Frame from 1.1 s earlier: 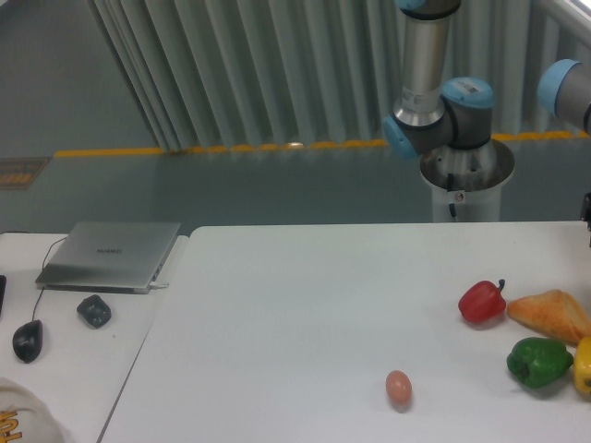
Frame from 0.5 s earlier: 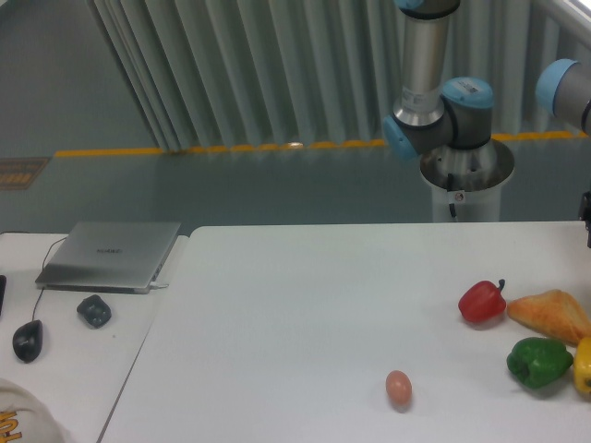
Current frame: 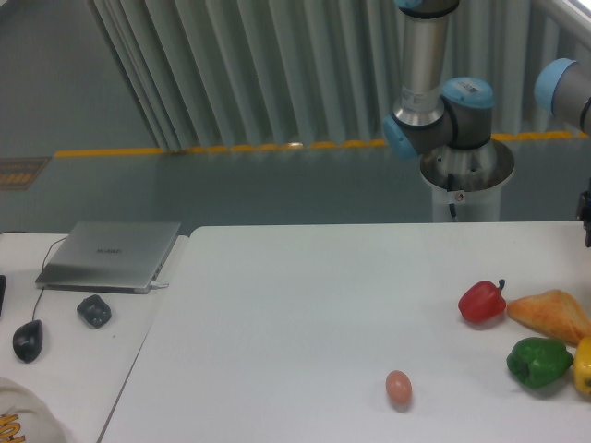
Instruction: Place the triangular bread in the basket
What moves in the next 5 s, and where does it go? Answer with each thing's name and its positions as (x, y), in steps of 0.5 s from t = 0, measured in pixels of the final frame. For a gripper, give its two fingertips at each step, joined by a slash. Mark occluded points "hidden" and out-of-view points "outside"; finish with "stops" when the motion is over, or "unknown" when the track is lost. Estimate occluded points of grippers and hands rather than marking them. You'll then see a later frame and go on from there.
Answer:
triangular bread: (552, 315) (552, 315) (552, 315) (552, 315) (552, 315) (552, 316) (549, 311) (548, 309) (549, 309) (553, 304) (561, 293)
gripper: outside outside/(585, 241) (584, 297)/(547, 266) (571, 293)/(539, 261) (566, 301)/(535, 267) (561, 300)/(537, 273) (554, 294)/(544, 282) (550, 288)/(550, 288) (556, 286)/(556, 286) (562, 283)/(562, 283) (572, 267)/(572, 267)

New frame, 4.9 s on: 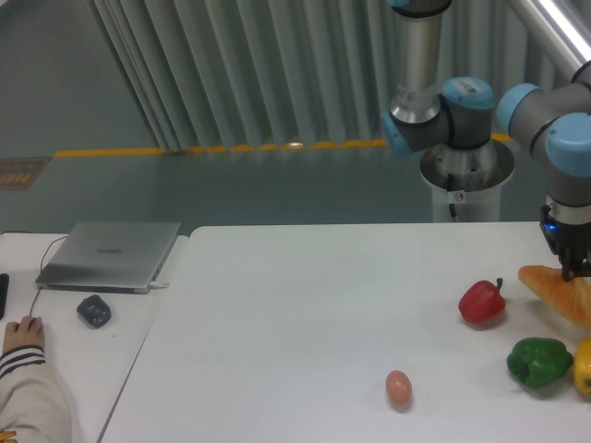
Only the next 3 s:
gripper: (570, 270)/(570, 270) (581, 237)/(581, 237) outside outside outside outside outside/(579, 238)

